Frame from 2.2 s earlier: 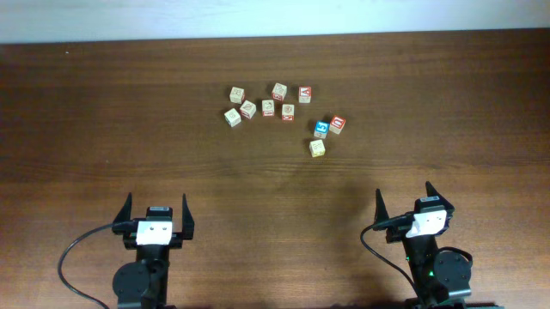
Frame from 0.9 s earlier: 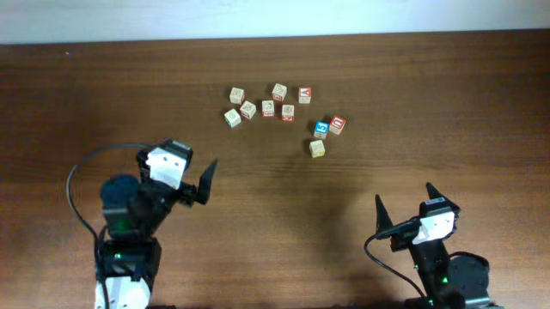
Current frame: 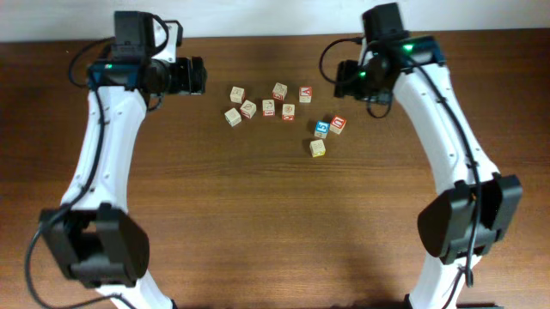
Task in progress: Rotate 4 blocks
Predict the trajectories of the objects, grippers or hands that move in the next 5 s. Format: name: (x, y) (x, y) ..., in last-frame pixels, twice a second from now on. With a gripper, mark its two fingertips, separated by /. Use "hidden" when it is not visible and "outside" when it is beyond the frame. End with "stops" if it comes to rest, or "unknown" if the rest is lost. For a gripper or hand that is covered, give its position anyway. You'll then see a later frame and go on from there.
yellow wooden letter block: (317, 149) (314, 150) (322, 171) stops
blue 5 block: (321, 130) hidden hidden (321, 130) (295, 148) (305, 170) (308, 172) (309, 172) (314, 172) stops
red U block: (337, 124) hidden hidden hidden hidden hidden (329, 127) (312, 139) (297, 168) stops
wooden block with red side: (288, 112) (288, 112) (288, 112) (288, 112) (288, 112) (288, 112) (288, 112) (288, 112) hidden (288, 113) (286, 147)
robot's left gripper: (165, 76)/(203, 75) (169, 89)/(209, 87) stops
robot's right gripper: (335, 89)/(361, 94) (307, 145)/(326, 141) (314, 171)/(328, 171) (312, 121)/(329, 125) (291, 146)/(296, 146) (301, 164)/(317, 164) (333, 120)/(347, 126) (275, 147)/(283, 146) (277, 155)/(300, 155) (283, 104)/(294, 105) (275, 160)/(283, 159)

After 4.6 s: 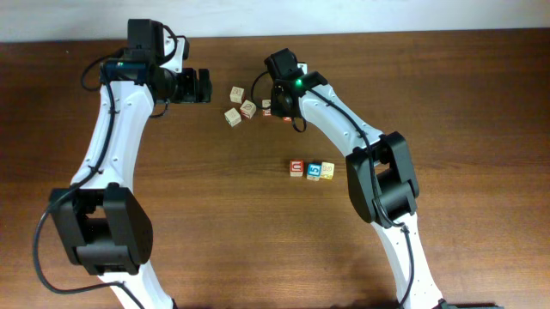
blue 5 block: (314, 172) (314, 172) (314, 172) hidden hidden hidden hidden hidden (302, 156) (294, 160) (290, 163)
red U block: (297, 168) (298, 168) (299, 170) hidden hidden (297, 167) (293, 163) (290, 160) (290, 160) (282, 163) (277, 164)
wooden block with red side: (289, 113) (285, 156) (285, 166) (285, 167) (286, 167) (285, 166) (281, 165) (278, 165) (278, 165) (269, 164) (264, 164)
robot's right gripper: (284, 106)/(293, 106) (280, 156)/(288, 156) (281, 124)/(301, 122) (305, 172)/(314, 174) (301, 174)/(301, 174) (319, 182)/(319, 182) (314, 166)/(314, 166) (308, 164)/(309, 164) (314, 143)/(314, 143) (300, 165)/(301, 166) (324, 167)/(325, 167)

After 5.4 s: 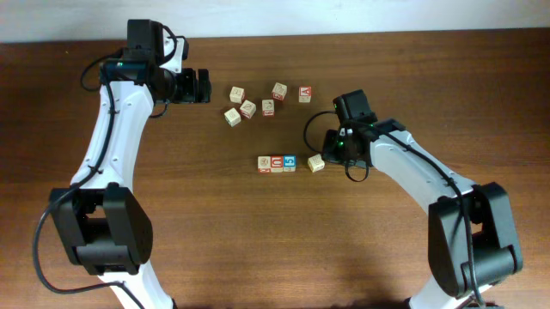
yellow wooden letter block: (315, 163) (305, 166) hidden hidden (300, 163) (300, 163) (303, 163) (305, 162) (305, 161) (295, 157) (284, 151)
blue 5 block: (290, 163) (289, 163) (288, 163) (288, 163) (288, 163) (288, 163) (291, 163) (293, 163) (292, 161) (283, 159) (274, 155)
red U block: (277, 164) (276, 164) (275, 164) (275, 164) (275, 164) (275, 164) (278, 164) (281, 165) (280, 163) (271, 161) (264, 159)
robot's left gripper: (169, 91)/(208, 89) (169, 91)/(208, 89) (169, 91)/(208, 89) (169, 91)/(208, 89) (205, 111)/(205, 111) (253, 162)/(253, 162) (257, 163)/(257, 163) (258, 165)/(258, 165) (261, 164)/(261, 164) (252, 164)/(252, 164) (250, 165)/(250, 165)
robot's right gripper: (333, 153)/(333, 153) (313, 157)/(313, 157) (301, 168)/(302, 168) (300, 172)/(300, 172) (333, 143)/(335, 143) (321, 151)/(321, 151) (322, 158)/(322, 158) (315, 162)/(315, 162) (314, 160)/(314, 160) (300, 158)/(300, 158) (290, 147)/(290, 147)

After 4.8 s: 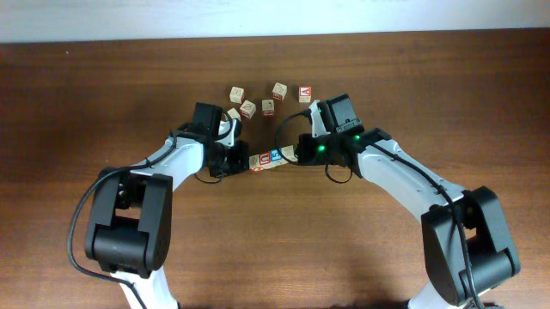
yellow wooden letter block: (289, 154) (276, 147) (264, 153) stops
blue 5 block: (277, 157) (269, 153) (265, 159) stops
wooden block with red side: (255, 163) (256, 162) (266, 167) stops
robot's left gripper: (251, 165)/(251, 165) (250, 166)/(250, 166) (257, 171)/(257, 171) (244, 162)/(244, 162) (141, 113)/(182, 99) (130, 115)/(172, 100) (130, 115)/(172, 101) (122, 99)/(170, 94) (103, 147)/(161, 146) (128, 187)/(180, 189) (132, 193)/(181, 197)
robot's right gripper: (296, 152)/(296, 152) (280, 145)/(280, 145) (266, 150)/(266, 150) (266, 150)/(266, 150) (392, 181)/(431, 177) (429, 183)/(487, 186) (388, 187)/(434, 183) stops

